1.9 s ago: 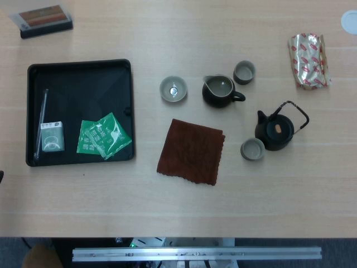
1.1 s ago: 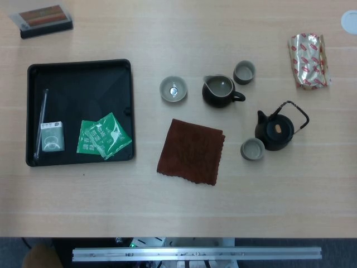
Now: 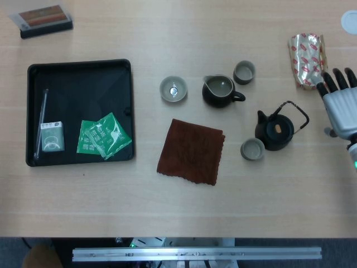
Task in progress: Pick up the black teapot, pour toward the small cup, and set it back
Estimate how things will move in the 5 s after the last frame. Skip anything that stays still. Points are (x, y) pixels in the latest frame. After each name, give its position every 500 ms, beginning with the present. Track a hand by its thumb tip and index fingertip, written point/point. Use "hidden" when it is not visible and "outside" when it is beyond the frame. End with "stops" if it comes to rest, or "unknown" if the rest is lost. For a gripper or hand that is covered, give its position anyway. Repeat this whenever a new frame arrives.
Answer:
black teapot: (277, 130) (277, 130) (273, 127) (271, 125) (270, 124) (270, 124) (270, 125) (272, 131) (273, 135) (273, 139) (273, 140)
small grey teacup: (253, 150) (253, 150) (253, 150) (253, 150) (253, 150) (253, 150) (252, 150) (251, 153) (250, 154) stops
five-fingered robot hand: (326, 130)/(312, 78) (315, 124)/(300, 76) (303, 113)/(290, 64) (296, 103)/(287, 49) (290, 104)/(285, 56) (283, 118)/(279, 85) (271, 122)/(270, 95) (273, 125)/(271, 102) (273, 129)/(270, 108) (271, 134)/(270, 115) (270, 142)/(270, 123)

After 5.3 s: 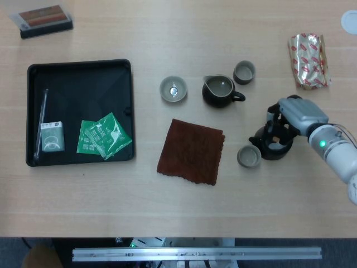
black teapot: (273, 141) (273, 140) (272, 140) (272, 138) (270, 134) (267, 126) (266, 121) (268, 116) (272, 107) (281, 94) (287, 85)
five-fingered robot hand: (270, 146)/(269, 127) (269, 144)/(272, 131) (269, 144)/(272, 132) (269, 144)/(274, 131) (268, 141)/(276, 129) (264, 138)/(278, 124) (255, 123)/(278, 118) (262, 103)/(277, 113) (271, 87)/(277, 105) (278, 77)/(282, 95) (283, 68)/(285, 86)

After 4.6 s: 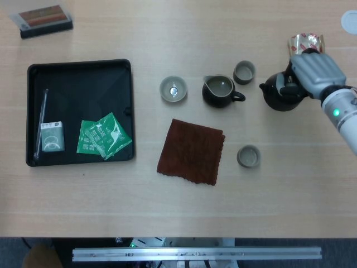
black teapot: (284, 91) (288, 83) (291, 71) (286, 63) (281, 58) (279, 56) (277, 55) (277, 54) (276, 53) (278, 52) (274, 60)
five-fingered robot hand: (281, 74)/(283, 92) (284, 66)/(286, 83) (282, 57)/(287, 73) (272, 51)/(279, 67) (265, 48)/(272, 63) (259, 50)/(267, 63) (253, 51)/(262, 63) (250, 52)/(259, 64) (248, 54)/(257, 65) (250, 55)/(259, 65) (251, 56)/(260, 68)

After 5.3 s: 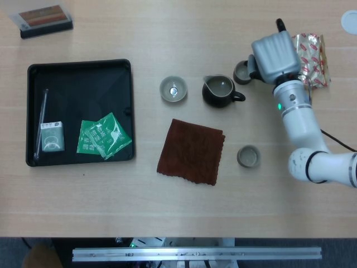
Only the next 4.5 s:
black teapot: (271, 65) (268, 79) (271, 103) (271, 117) (269, 122) (269, 121) (267, 118) stops
five-fingered robot hand: (251, 56)/(260, 70) (258, 68)/(265, 82) (263, 92)/(268, 106) (263, 108)/(268, 119) (260, 114)/(266, 125) (261, 117)/(266, 124) (258, 129)/(263, 114) (261, 119)/(259, 92) (302, 107)/(297, 75) outside

